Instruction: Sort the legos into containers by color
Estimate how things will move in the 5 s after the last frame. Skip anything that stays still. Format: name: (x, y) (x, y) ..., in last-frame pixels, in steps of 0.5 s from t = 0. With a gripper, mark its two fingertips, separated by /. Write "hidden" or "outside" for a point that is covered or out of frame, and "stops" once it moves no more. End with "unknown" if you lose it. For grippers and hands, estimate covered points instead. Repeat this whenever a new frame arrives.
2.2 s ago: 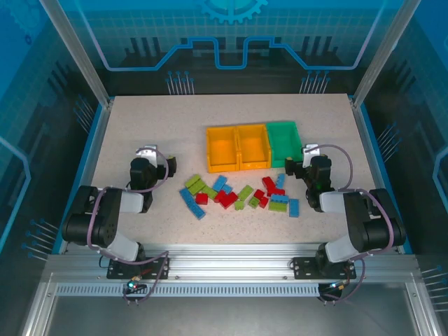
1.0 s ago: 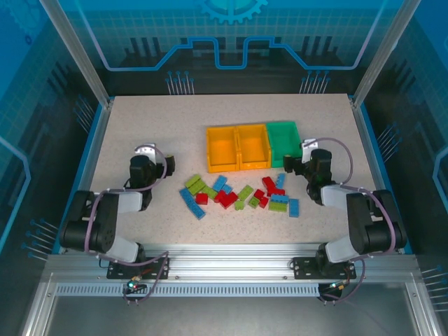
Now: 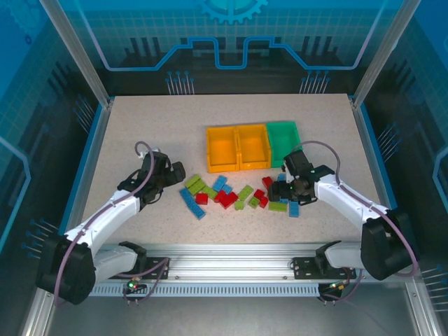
blue lego brick: (294, 208) (294, 207) (294, 206) (294, 207) (294, 207) (295, 205) (287, 182) (264, 150) (255, 147) (254, 150) (253, 154)
robot's left gripper: (154, 177)/(178, 169) (154, 178)/(178, 170) (154, 179)/(178, 171) (155, 179)/(178, 171) (156, 179)/(179, 172) (156, 179)/(179, 171) (157, 180)/(180, 172) (160, 185)/(183, 177) (168, 186)/(191, 179) (173, 183)/(195, 175) (175, 181)/(197, 174)
robot's right gripper: (273, 196)/(294, 196) (271, 201)/(291, 202) (273, 199)/(291, 199) (277, 196)/(297, 196) (289, 207)/(305, 210) (292, 207)/(301, 209) (287, 187)/(293, 189) (254, 150)/(259, 151) (250, 147)/(257, 147) (250, 149)/(257, 149) (247, 150)/(257, 150)

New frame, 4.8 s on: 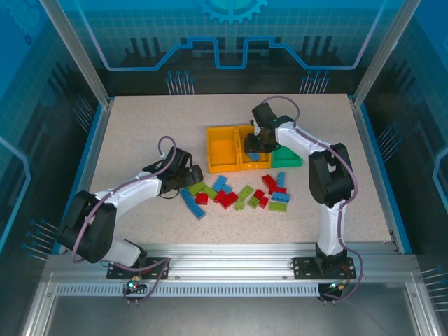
robot's right gripper: (248, 150)/(258, 149) (247, 152)/(258, 151) (247, 151)/(260, 150) (243, 163)/(259, 158) (232, 193)/(246, 183) (233, 207)/(246, 200) (236, 210)/(248, 205) (234, 206)/(242, 203) (233, 195)/(240, 193) (224, 158)/(231, 157) (219, 156)/(231, 153)

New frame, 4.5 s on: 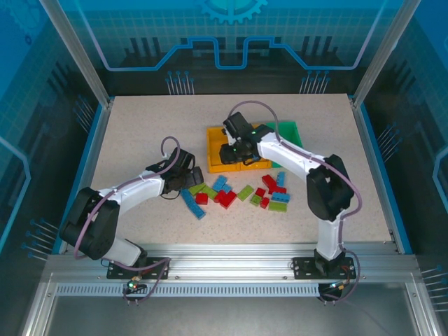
blue lego brick: (281, 179) (281, 179) (281, 179) (281, 179) (281, 179) (280, 179) (275, 163) (259, 152) hidden (249, 153) (249, 153)
robot's left gripper: (173, 184)/(196, 177) (174, 185)/(196, 179) (172, 187)/(195, 180) (172, 188)/(195, 181) (172, 187)/(195, 181) (172, 188)/(195, 181) (172, 188)/(195, 181) (173, 191)/(196, 184) (173, 196)/(196, 190) (161, 193)/(184, 183) (157, 195)/(179, 185)
robot's right gripper: (224, 159)/(231, 157) (219, 156)/(231, 153) (227, 171)/(244, 164) (270, 176)/(286, 175) (276, 178)/(290, 179) (276, 179)/(284, 179) (273, 164)/(279, 164) (253, 147)/(258, 146) (242, 150)/(259, 146) (213, 202)/(227, 191) (194, 221)/(207, 208)

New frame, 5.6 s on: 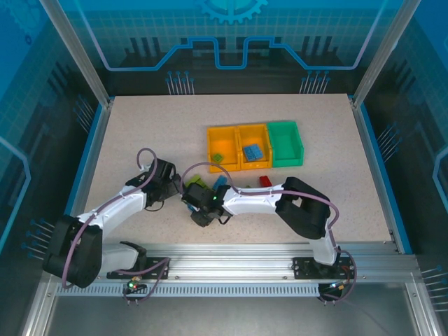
blue lego brick: (197, 211) (197, 200) hidden hidden (258, 151) stops
robot's left gripper: (154, 195)/(176, 185) (154, 194)/(176, 184) (155, 197)/(177, 187) (158, 197)/(180, 187) (172, 185)/(193, 175) (180, 182)/(202, 173) (183, 184)/(203, 177) (186, 183)/(198, 178) (182, 182)/(198, 177) (184, 182)/(200, 180) (190, 178)/(199, 178)
robot's right gripper: (199, 218)/(204, 212) (218, 177)/(225, 173) (253, 156)/(260, 155) (253, 155)/(268, 152) (254, 161)/(271, 158) (256, 164)/(273, 161) (260, 166)/(277, 164) stops

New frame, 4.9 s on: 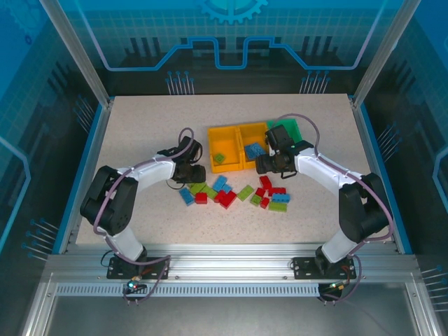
green lego brick: (193, 181) hidden hidden (232, 150) stops
red lego brick: (266, 182) (266, 182) (266, 182) (266, 182) hidden hidden hidden hidden (283, 138) stops
robot's left gripper: (188, 178)/(200, 178) (192, 178)/(197, 178) (205, 149)/(210, 149) (219, 148)/(227, 147) (211, 148)/(229, 146) (196, 158)/(217, 156) (189, 170)/(211, 168) (199, 178)/(220, 177) (204, 185)/(225, 186) stops
robot's right gripper: (262, 167)/(279, 165) (262, 167)/(280, 165) (262, 169)/(280, 167) (257, 175)/(275, 171) (259, 184)/(273, 181) (263, 181)/(270, 180) (291, 150)/(298, 150) (287, 145)/(295, 146) (278, 153)/(295, 153) (267, 185)/(285, 185) (268, 189)/(284, 188)

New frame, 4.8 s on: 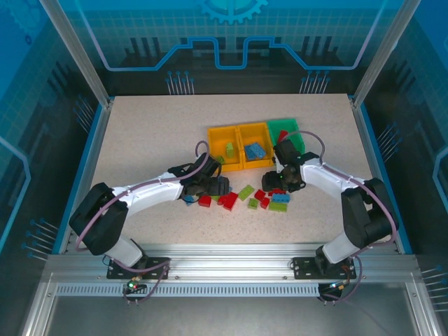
red lego brick: (277, 191) hidden hidden hidden hidden hidden (283, 150) stops
blue lego brick: (281, 197) (282, 199) (283, 201) (284, 202) (284, 202) (284, 202) (284, 202) (284, 201) (284, 200) hidden (256, 152)
robot's right gripper: (267, 187)/(284, 187) (269, 194)/(287, 193) (274, 193)/(283, 193) (276, 185)/(283, 184) (286, 161)/(293, 161) (278, 158)/(300, 160) (275, 198)/(298, 202) (276, 202)/(296, 207) (277, 195)/(292, 198) (257, 150)/(271, 150) (249, 140)/(269, 141)

